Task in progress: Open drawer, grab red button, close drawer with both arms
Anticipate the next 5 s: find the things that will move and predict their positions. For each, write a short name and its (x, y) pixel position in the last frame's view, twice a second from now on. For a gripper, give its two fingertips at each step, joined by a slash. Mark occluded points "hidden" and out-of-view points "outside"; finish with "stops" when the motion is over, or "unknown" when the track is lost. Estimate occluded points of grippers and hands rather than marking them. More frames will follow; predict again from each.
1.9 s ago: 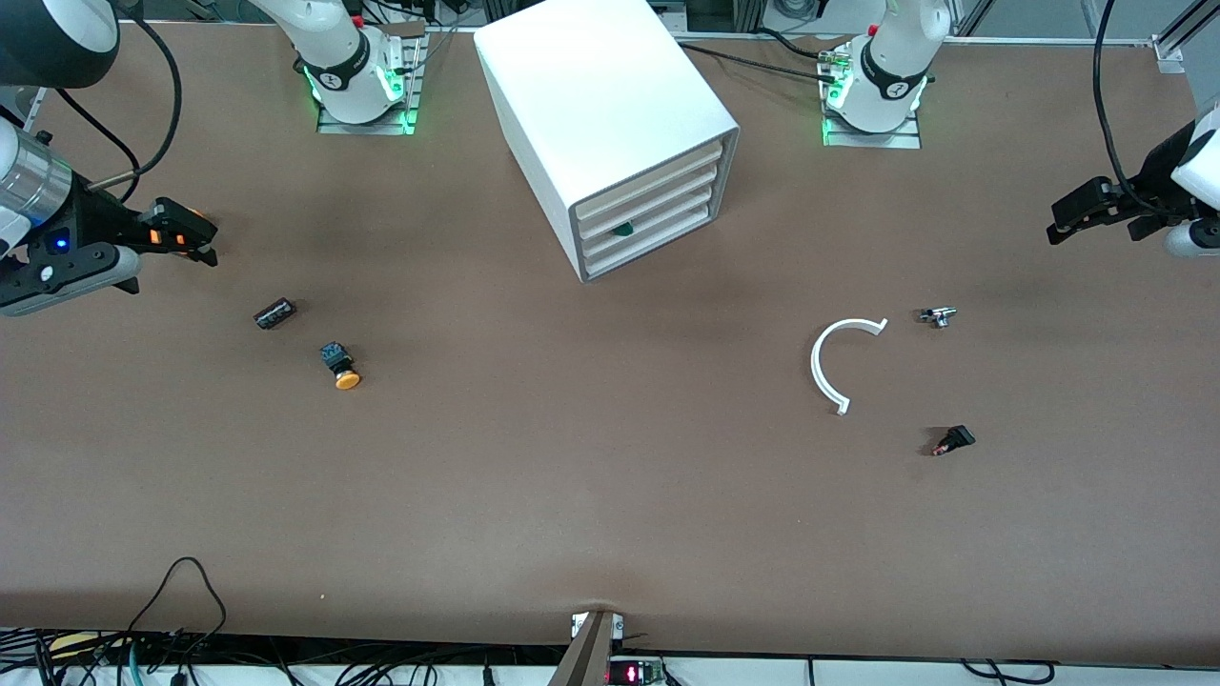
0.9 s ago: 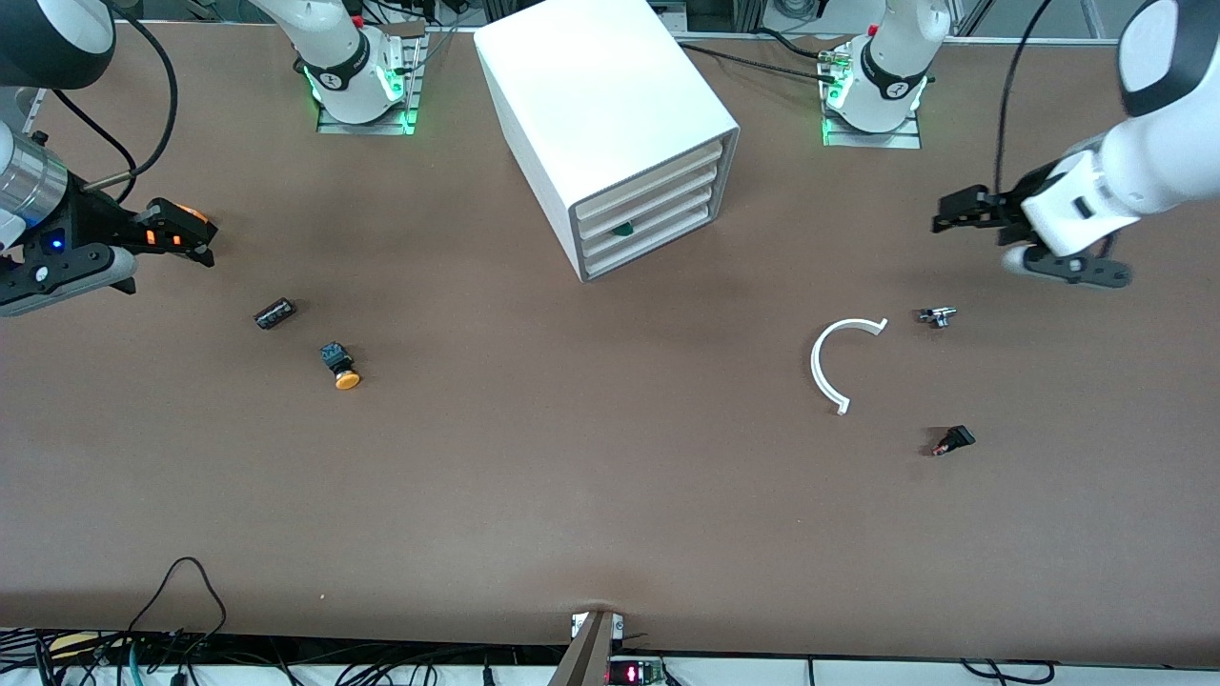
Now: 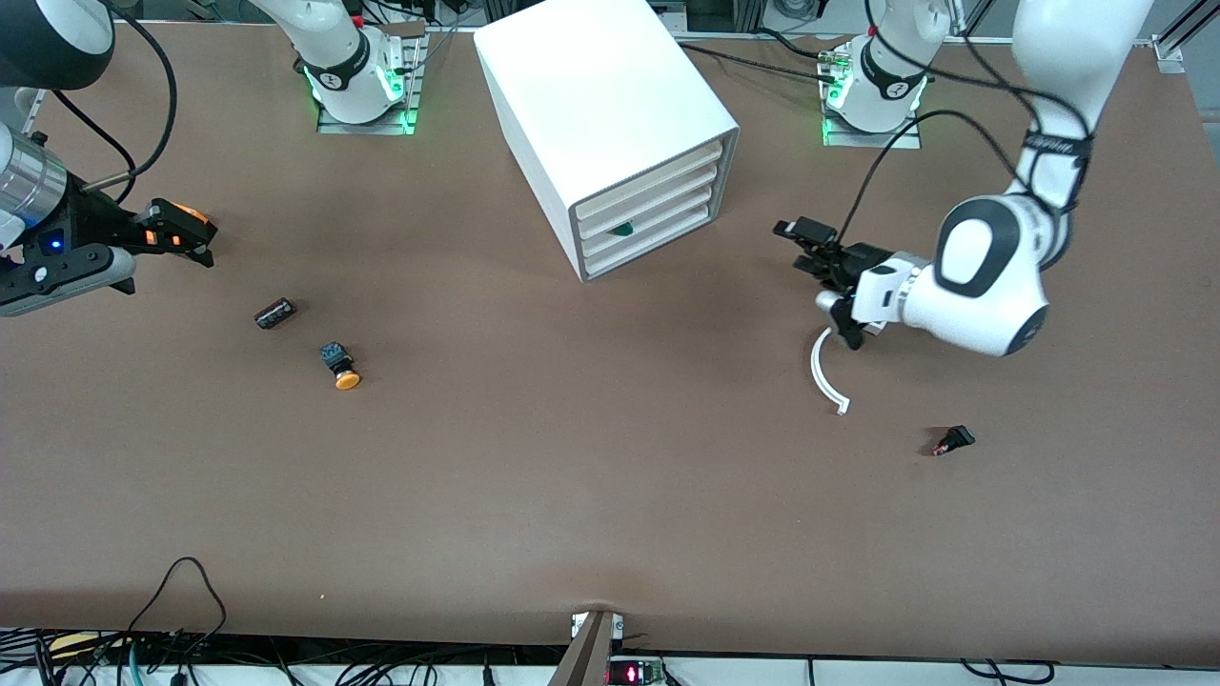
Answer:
white drawer: (633, 162) (633, 162) (633, 162) (633, 162) (633, 162) (637, 174) (649, 195) (662, 217) stops
red push button: hidden hidden hidden hidden hidden (625, 189) (637, 205) (652, 225) stops
robot's left gripper: (778, 228)/(798, 260) (709, 215)/(713, 242) (660, 190)/(662, 212) (649, 187)/(651, 202) (648, 189)/(648, 192) (651, 194)/(651, 197) (670, 220)/(670, 223) (685, 239)/(686, 242) (701, 248)/(706, 259) (805, 267)/(822, 289) (913, 285)/(950, 316)
robot's right gripper: (135, 286)/(206, 262) (134, 286)/(206, 262) (134, 286)/(206, 262) (131, 286)/(203, 262) (131, 286)/(203, 262) (130, 286)/(202, 262) (130, 286)/(202, 262) (133, 290)/(204, 266) (127, 301)/(200, 277) (166, 315)/(234, 285) (313, 299)/(374, 269)

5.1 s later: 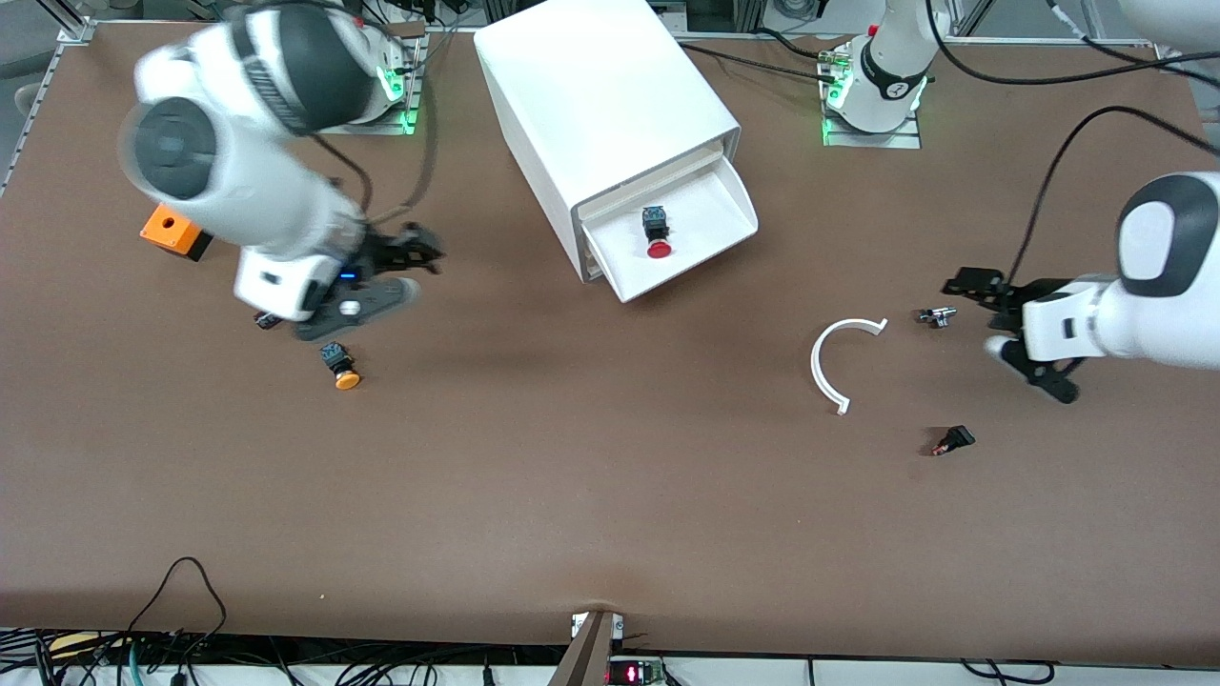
red push button: (658, 232) hidden hidden hidden hidden hidden hidden hidden (374, 330) (311, 337) (248, 345)
robot's left gripper: (942, 287)/(984, 319) (1031, 287)/(1096, 306) (1092, 271)/(1166, 267) (1099, 256)/(1176, 247) (1087, 241)/(1167, 232) (1082, 238)/(1162, 229) (1076, 238)/(1156, 230) (1078, 238)/(1158, 230) (1080, 239)/(1161, 229) (1065, 243)/(1144, 234) (897, 282)/(964, 266)
robot's right gripper: (365, 295)/(427, 270) (551, 284)/(612, 274) (630, 257)/(687, 248) (635, 253)/(689, 243) (634, 257)/(676, 248) (643, 255)/(665, 250) (643, 260)/(666, 255) (552, 299)/(579, 289) (380, 343)/(406, 330) (305, 359)/(328, 346) (236, 368)/(258, 355)

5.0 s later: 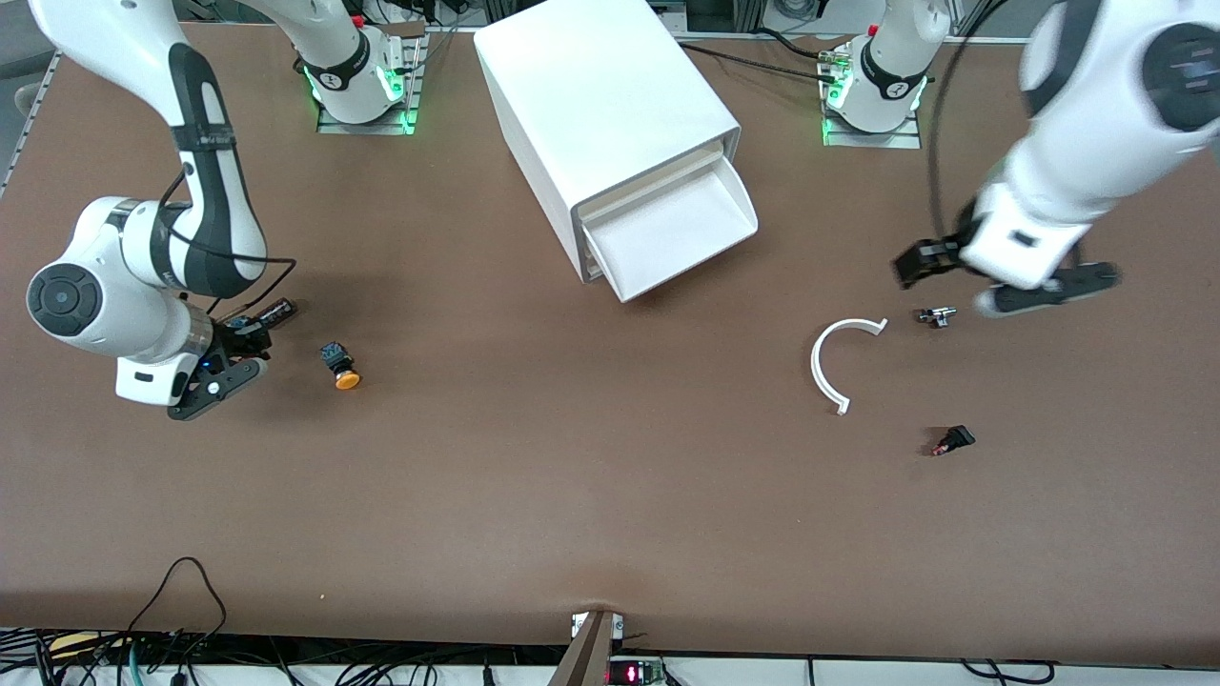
white drawer: (667, 225) (667, 225) (667, 225) (655, 203) (643, 181) (634, 166) stops
red push button: (248, 345) (244, 360) (255, 371) stops
robot's left gripper: (901, 282)/(968, 266) (766, 298)/(823, 274) (689, 323)/(735, 298) (669, 313)/(712, 288) (627, 269)/(670, 246) (609, 245)/(653, 223) (607, 243)/(651, 222) (650, 287)/(697, 267) (743, 321)/(794, 306) (838, 304)/(894, 293) (945, 271)/(1006, 261)
robot's right gripper: (237, 368)/(259, 355) (235, 384)/(256, 372) (237, 391)/(262, 377) (243, 398)/(292, 374) (235, 369)/(293, 343) (174, 294)/(241, 264) (149, 285)/(217, 254) (135, 277)/(205, 245) (114, 278)/(189, 245) (100, 279)/(177, 247) (97, 279)/(173, 247)

